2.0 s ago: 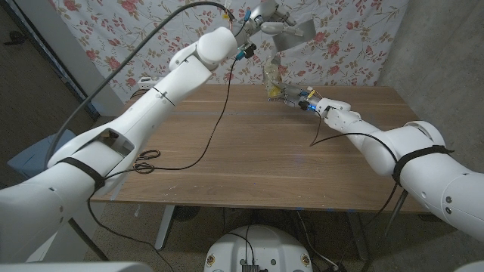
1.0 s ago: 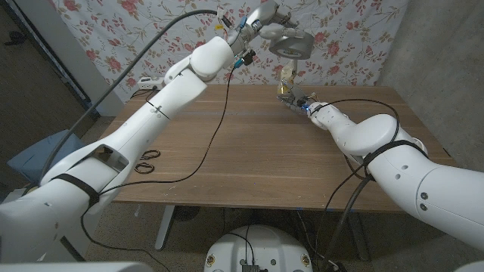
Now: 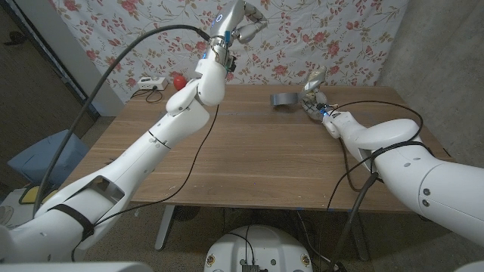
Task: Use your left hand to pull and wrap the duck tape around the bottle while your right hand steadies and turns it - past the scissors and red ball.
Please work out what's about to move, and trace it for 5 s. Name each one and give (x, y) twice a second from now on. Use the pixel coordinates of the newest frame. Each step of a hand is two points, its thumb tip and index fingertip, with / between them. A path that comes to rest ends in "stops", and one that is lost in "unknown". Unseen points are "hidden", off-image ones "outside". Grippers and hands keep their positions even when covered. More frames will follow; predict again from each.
gray duct tape roll: (284, 99) (285, 102) (286, 104) (286, 104) (286, 104) (288, 104) (288, 104) (289, 104) (289, 105) (287, 100) (282, 83)
left robot hand: (267, 24)/(265, 20) (264, 48)/(260, 41) (258, 75)/(252, 64) (262, 93)/(253, 78) (270, 101)/(263, 83) (277, 108)/(270, 89) (284, 115)/(279, 95) (287, 117)/(284, 99) (287, 118)/(289, 100) (287, 111)/(289, 94) (284, 93)/(284, 79)

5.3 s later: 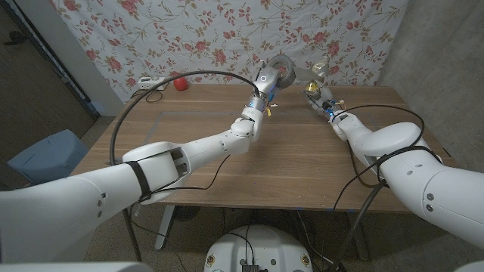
gray duct tape roll: (281, 72) (280, 45) (278, 35) (275, 26) (265, 22) (260, 24) (262, 29) (265, 29) (269, 28) (276, 31) (283, 34)
plastic bottle with yellow label: (317, 77) (314, 75) (314, 72) (315, 70) (310, 62) (301, 57) (299, 51) (288, 55) (265, 75) (267, 79) (270, 83)
left robot hand: (281, 82)/(282, 69) (278, 59)/(278, 48) (275, 51)/(273, 39) (272, 45)/(269, 32) (266, 43)/(262, 29) (264, 47)/(258, 31) (265, 51)/(258, 34) (265, 53)/(258, 36) (263, 54)/(259, 37) (269, 55)/(266, 37) (275, 56)/(274, 37)
right robot hand: (318, 82)/(302, 92) (314, 80)/(300, 91) (314, 77)/(299, 87) (315, 74)/(299, 83) (310, 68)/(293, 78) (302, 66)/(282, 74) (300, 62)/(280, 68) (288, 67)/(272, 75) (262, 87)/(252, 98) (264, 91)/(254, 96) (267, 94)/(256, 94)

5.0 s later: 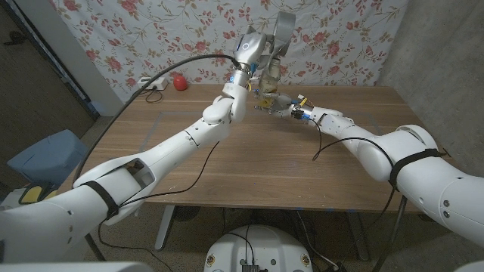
gray duct tape roll: (283, 33) (282, 49) (303, 69) (303, 73) (302, 76) (298, 81) (298, 87) (285, 98) (268, 116) (274, 120) (274, 120)
plastic bottle with yellow label: (269, 83) (280, 81) (286, 76) (287, 78) (288, 80) (289, 85) (291, 91) (290, 96) (291, 100) stops
left robot hand: (275, 56)/(274, 37) (278, 63)/(275, 41) (277, 74)/(271, 49) (275, 84)/(265, 57) (274, 93)/(260, 64) (267, 97)/(254, 69) (262, 103)/(248, 75) (259, 106)/(245, 79) stops
right robot hand: (266, 94)/(256, 94) (276, 91)/(268, 88) (281, 86)/(273, 83) (281, 88)/(275, 85) (282, 91)/(277, 88) (285, 97)/(280, 92) (288, 105)/(284, 98) (289, 110)/(288, 100) (290, 112)/(294, 98) (291, 114)/(300, 96) (291, 110)/(302, 94)

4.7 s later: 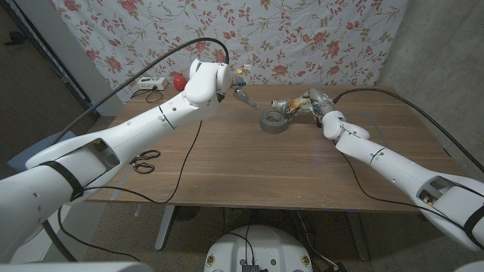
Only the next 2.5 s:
plastic bottle with yellow label: (293, 105) (294, 99) (290, 103) (284, 104) stops
left robot hand: (259, 107)/(244, 82) (258, 108)/(243, 82) (255, 107)/(241, 80) (252, 104)/(238, 78) (247, 98)/(232, 74) (245, 90)/(233, 71)
right robot hand: (292, 115)/(303, 94) (291, 106)/(300, 93) (285, 105)/(291, 97) (285, 101)/(283, 94) (291, 95)/(285, 82) (292, 92)/(294, 76)

